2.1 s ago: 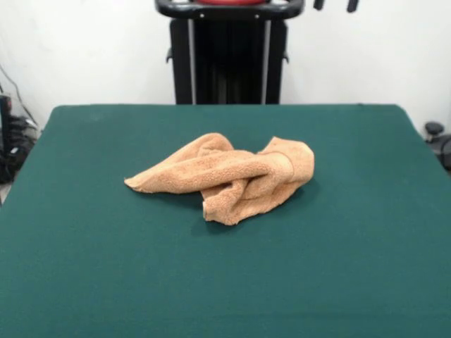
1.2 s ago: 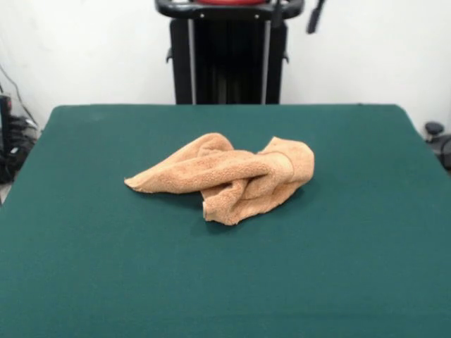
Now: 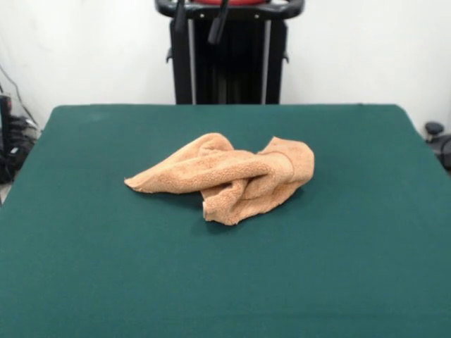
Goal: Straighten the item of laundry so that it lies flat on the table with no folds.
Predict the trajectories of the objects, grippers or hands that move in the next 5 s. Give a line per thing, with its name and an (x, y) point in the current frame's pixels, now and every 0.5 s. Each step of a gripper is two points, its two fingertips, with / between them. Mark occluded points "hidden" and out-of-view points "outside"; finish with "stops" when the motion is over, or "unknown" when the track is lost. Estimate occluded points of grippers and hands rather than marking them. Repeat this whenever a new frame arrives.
gripper: (210, 42)/(184, 33) (198, 64)/(174, 55) (189, 86)/(166, 77) (192, 91)/(170, 82) (188, 99)/(165, 90) (175, 118)/(151, 109) (171, 138)/(149, 132) (215, 145)/(194, 143) (246, 139)/(224, 140) (252, 134)/(229, 136) (248, 133)/(226, 135)

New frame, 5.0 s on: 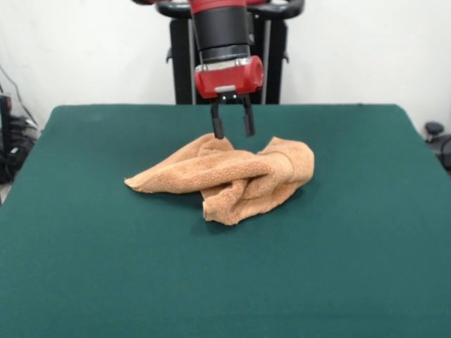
gripper: (248, 133)/(226, 135) (244, 132)/(222, 134) (238, 130)/(216, 132) (241, 131)/(220, 133) (252, 133)/(231, 136) (246, 132)/(226, 135) (237, 132)/(217, 134) (232, 132)/(212, 134) (229, 131)/(210, 133) (219, 128)/(199, 130) (212, 126)/(192, 128)

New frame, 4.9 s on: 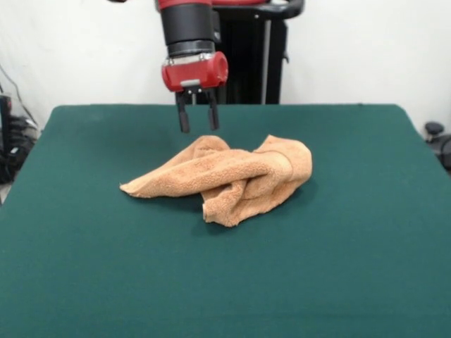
orange towel: (229, 177) (229, 177) (229, 177) (230, 177) (228, 178) (226, 178) (229, 178) (242, 180) (248, 182) (238, 180) (226, 175)
gripper: (213, 126)/(192, 128) (211, 128)/(190, 130) (212, 143)/(192, 145) (217, 148)/(198, 150) (213, 151)/(195, 153) (205, 153)/(190, 155) (207, 156)/(193, 158) (223, 159)/(220, 159) (233, 160)/(232, 160) (207, 156)/(206, 156) (194, 149)/(193, 149)

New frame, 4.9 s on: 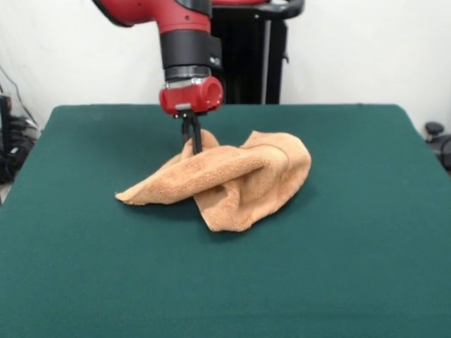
orange towel: (228, 176) (219, 170) (205, 164) (201, 159) (200, 156) (201, 149) (202, 147) (211, 130) (206, 112) (199, 101) (224, 83)
gripper: (195, 151)/(194, 151) (185, 141)/(184, 141) (169, 134)/(168, 134) (165, 127)/(164, 127) (165, 119)/(163, 119) (169, 108)/(168, 108) (167, 108)/(166, 108) (183, 86)/(181, 86) (189, 58)/(188, 58) (177, 53)/(176, 53) (211, 35)/(210, 35)

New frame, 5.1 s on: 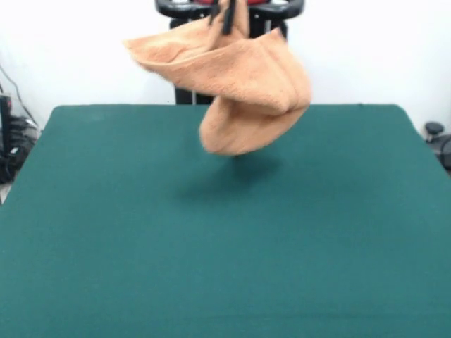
orange towel: (234, 77) (277, 54) (251, 57) (213, 78) (196, 107) (198, 123) (206, 121) (189, 109) (209, 105) (185, 101) (99, 92)
gripper: (223, 29)/(221, 29) (261, 6)/(260, 6) (235, 8)/(234, 7) (193, 23)/(193, 22) (162, 65)/(161, 64) (177, 75)/(176, 75) (200, 73)/(199, 73) (158, 57)/(158, 56) (192, 57)/(191, 56) (166, 52)/(165, 52) (78, 40)/(78, 40)

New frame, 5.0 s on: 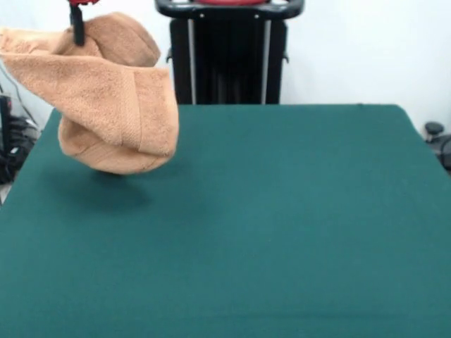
orange towel: (99, 92) (159, 99) (214, 101) (252, 96) (313, 94) (261, 99) (208, 132) (239, 84) (246, 47) (206, 69) (160, 135)
gripper: (78, 40)/(77, 40) (140, 50)/(139, 49) (197, 52)/(196, 51) (242, 44)/(241, 44) (300, 37)/(299, 37) (245, 49)/(244, 48) (165, 91)/(165, 90) (217, 45)/(216, 44) outside (188, 7)/(187, 6) (140, 75)/(140, 74)

